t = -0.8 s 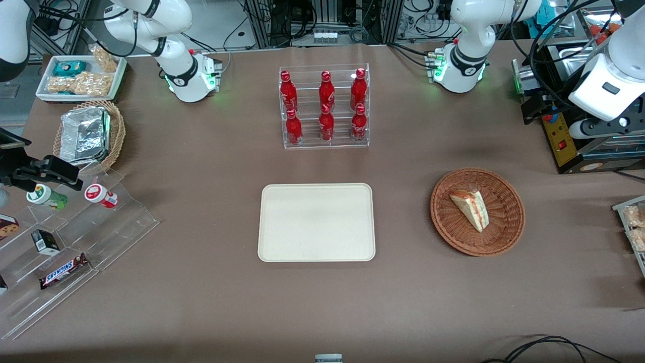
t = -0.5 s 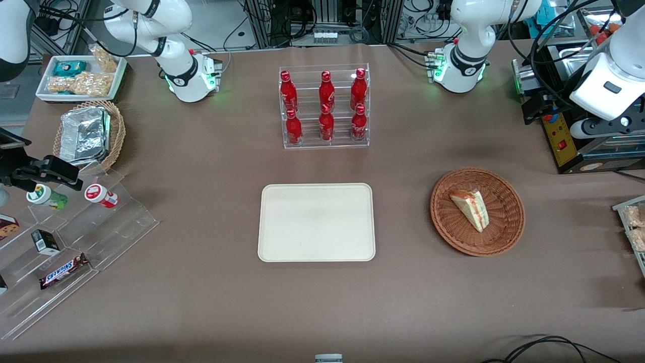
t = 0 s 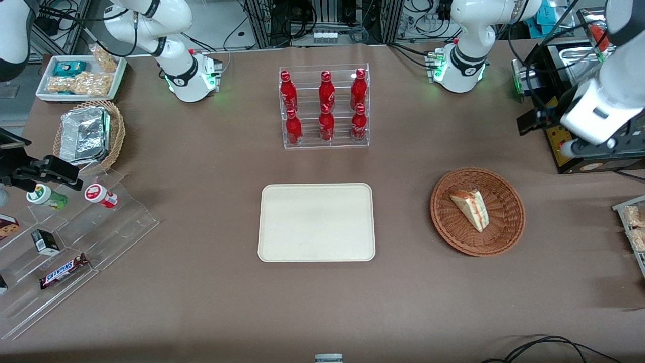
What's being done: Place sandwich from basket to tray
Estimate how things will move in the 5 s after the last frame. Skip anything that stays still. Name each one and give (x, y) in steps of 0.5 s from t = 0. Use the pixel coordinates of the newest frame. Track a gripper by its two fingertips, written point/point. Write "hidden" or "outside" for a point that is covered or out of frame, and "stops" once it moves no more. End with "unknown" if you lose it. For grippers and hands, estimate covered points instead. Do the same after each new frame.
wedge sandwich: (471, 209) (471, 209) (471, 209) (471, 209) (471, 209) (471, 209) hidden hidden hidden (320, 209) (319, 212)
gripper: (522, 131)/(564, 126) (498, 184)/(531, 174) (477, 213)/(502, 196) (474, 217)/(495, 200) (464, 218)/(484, 201) (465, 215)/(477, 201) (461, 206)/(466, 201) (394, 193)/(399, 191) (345, 190)/(350, 189) (316, 207)/(326, 206) (308, 210)/(329, 207)

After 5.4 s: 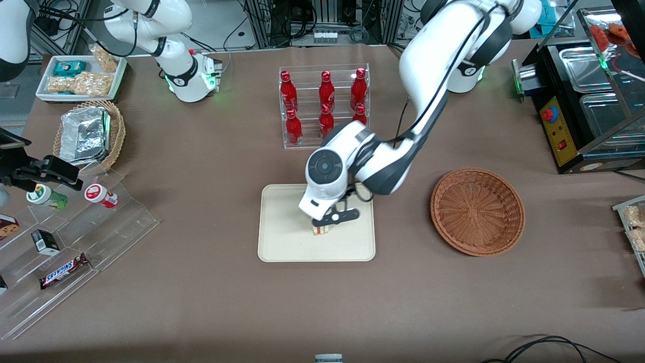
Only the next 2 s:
gripper: (318, 202)/(346, 196) (400, 168)/(436, 160) (492, 147)/(531, 140) (514, 129)/(554, 122) (540, 123)/(582, 121)

